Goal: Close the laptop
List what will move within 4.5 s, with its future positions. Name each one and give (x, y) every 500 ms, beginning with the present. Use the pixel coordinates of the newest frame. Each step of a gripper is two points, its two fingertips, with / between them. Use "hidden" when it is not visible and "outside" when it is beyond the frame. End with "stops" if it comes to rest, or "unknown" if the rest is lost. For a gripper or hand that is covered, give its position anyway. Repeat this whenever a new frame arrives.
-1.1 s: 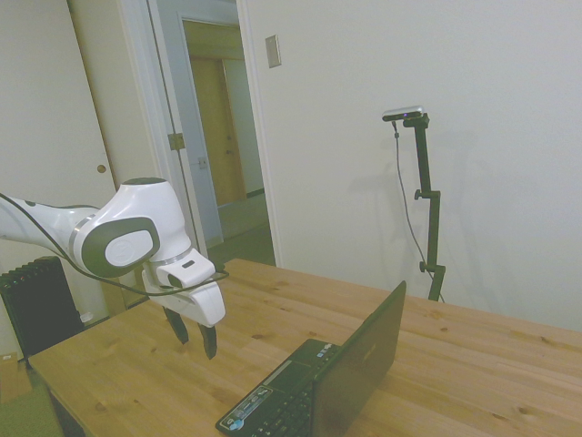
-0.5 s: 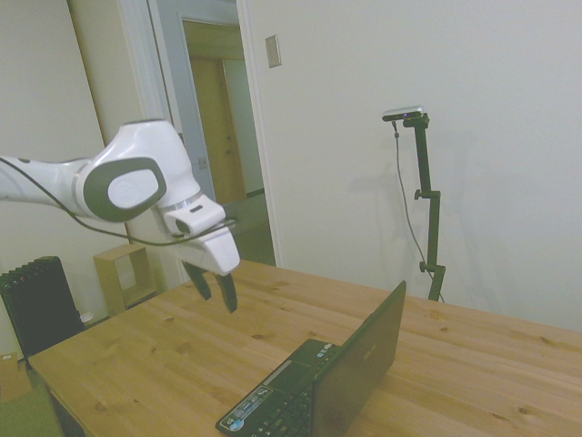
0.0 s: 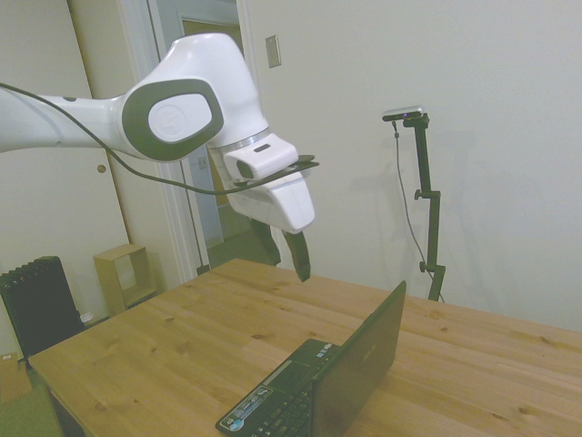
black laptop: (323, 387) (323, 387) (323, 387) (323, 387) (323, 387) (323, 387) (323, 387) (318, 384) (305, 381) (303, 395)
gripper: (303, 274)/(277, 260) (384, 330)/(344, 300) (466, 413)/(413, 361) (439, 389)/(394, 351) (433, 390)/(396, 358) (423, 381)/(402, 363) (402, 360)/(401, 359) (361, 341)/(361, 341) (303, 337)/(303, 337) (289, 375)/(289, 375)

